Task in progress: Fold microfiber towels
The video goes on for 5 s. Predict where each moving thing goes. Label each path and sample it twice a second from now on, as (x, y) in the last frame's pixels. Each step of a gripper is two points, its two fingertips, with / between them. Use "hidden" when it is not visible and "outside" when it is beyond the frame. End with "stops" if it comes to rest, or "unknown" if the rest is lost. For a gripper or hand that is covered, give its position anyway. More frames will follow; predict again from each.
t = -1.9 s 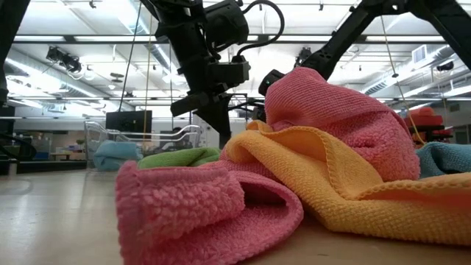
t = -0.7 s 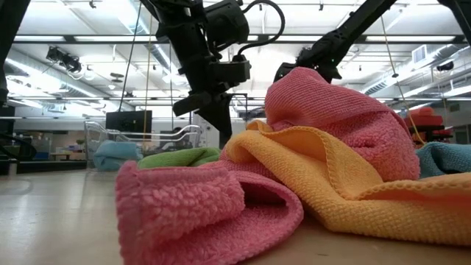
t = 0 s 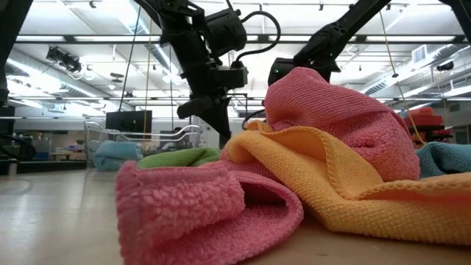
robot's left gripper: (228, 135)/(227, 136) (227, 135)/(227, 136) (228, 135)/(227, 136) (227, 135)/(227, 136) (228, 135)/(228, 135) (231, 133)/(230, 134) (233, 132)/(233, 133) (233, 132)/(232, 133) (236, 130)/(236, 131) (245, 125)/(244, 126) (245, 125)/(244, 126)
robot's right gripper: (306, 158)/(298, 154) (309, 167)/(302, 161) (291, 158)/(288, 154) (267, 148)/(265, 145) (261, 148)/(259, 145) (259, 147)/(257, 140) (264, 150)/(260, 144) (270, 150)/(264, 139) (295, 148)/(286, 141) (296, 148)/(301, 147) (306, 157)/(311, 158)

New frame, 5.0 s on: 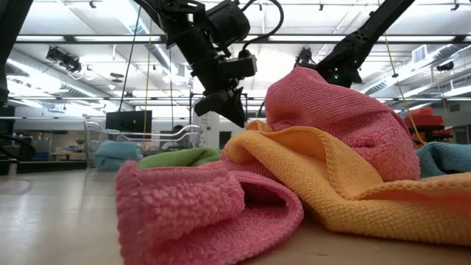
robot's right gripper: (305, 156)/(311, 157) (307, 158)/(303, 150) (316, 168)/(309, 159) (313, 168)/(309, 162) (314, 168)/(309, 162) (308, 163)/(307, 163) (314, 153)/(314, 153) (327, 153)/(326, 152) (337, 157)/(336, 157) (343, 161)/(334, 155) (343, 149)/(337, 144)

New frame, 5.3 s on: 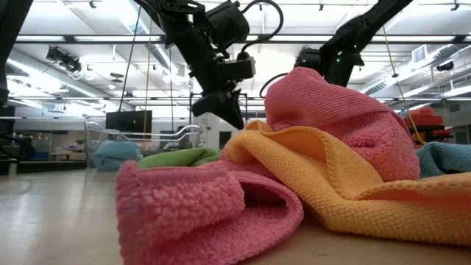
robot's left gripper: (242, 127)/(242, 128) (243, 126)/(242, 127) (243, 126)/(242, 127) (243, 126)/(242, 127) (243, 126)/(242, 127) (242, 127)/(241, 128) (242, 127)/(242, 128) (243, 126)/(242, 128) (241, 149)/(241, 150) (247, 167)/(247, 168) (247, 169)/(247, 170)
robot's right gripper: (310, 138)/(313, 139) (298, 155)/(304, 155) (299, 160)/(304, 160) (316, 166)/(322, 168) (310, 165)/(315, 166) (317, 170)/(318, 170) (317, 156)/(317, 156) (298, 151)/(298, 151) (294, 150)/(294, 150) (291, 149)/(291, 149) (280, 144)/(280, 144)

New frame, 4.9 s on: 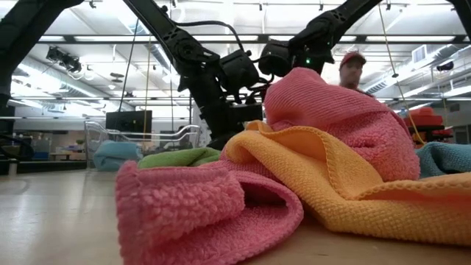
robot's left gripper: (248, 169)/(248, 170) (247, 169)/(247, 170) (247, 170)/(246, 171) (243, 173)/(243, 173) (238, 164)/(237, 165) (225, 162)/(225, 163) (243, 134)/(243, 135) (247, 161)/(247, 162) (244, 165)/(244, 165) (244, 160)/(244, 161) (245, 157)/(244, 158)
robot's right gripper: (282, 145)/(283, 145) (275, 143)/(275, 143) (276, 148)/(276, 148) (275, 150)/(275, 150) (268, 145)/(269, 147) (270, 145)/(272, 148) (273, 127)/(274, 130) (291, 157)/(293, 158) (301, 162)/(302, 163) (284, 132)/(285, 132) (301, 164)/(302, 164)

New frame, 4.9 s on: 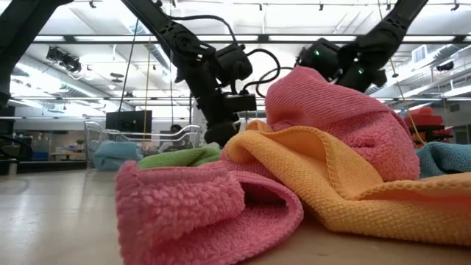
robot's left gripper: (243, 157)/(242, 158) (243, 160)/(243, 160) (238, 162)/(238, 162) (248, 143)/(248, 143) (248, 150)/(248, 150) (245, 154)/(245, 155) (246, 154)/(246, 154) (250, 151)/(249, 152) (251, 149)/(250, 150) (239, 150)/(238, 151) (232, 158)/(232, 159)
robot's right gripper: (295, 159)/(296, 159) (296, 144)/(297, 144) (314, 165)/(314, 164) (305, 135)/(304, 136) (307, 147)/(306, 147) (313, 154)/(310, 153) (314, 173)/(315, 172) (320, 170)/(321, 167) (323, 165)/(323, 162) (311, 157)/(311, 156) (289, 160)/(283, 150)

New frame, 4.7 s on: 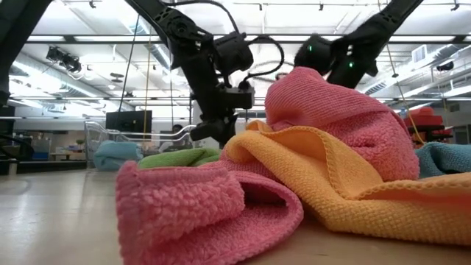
orange microfiber towel: hidden hidden hidden (233, 145) (233, 145) (232, 146) (229, 145) (225, 142) (222, 140) stops
robot's left gripper: (235, 150)/(234, 151) (228, 160)/(227, 160) (214, 142)/(214, 142) (215, 145)/(215, 145) (222, 159)/(222, 159) (217, 143)/(217, 143) (214, 166)/(214, 166) (219, 176)/(220, 176) (218, 171)/(218, 171) (217, 147)/(218, 149) (221, 119)/(223, 125)
robot's right gripper: (295, 150)/(293, 147) (282, 167)/(276, 153) (268, 161)/(266, 157) (244, 137)/(244, 137) (244, 139)/(245, 138) (246, 140)/(246, 140) (243, 137)/(243, 137) (235, 131)/(235, 131) stops

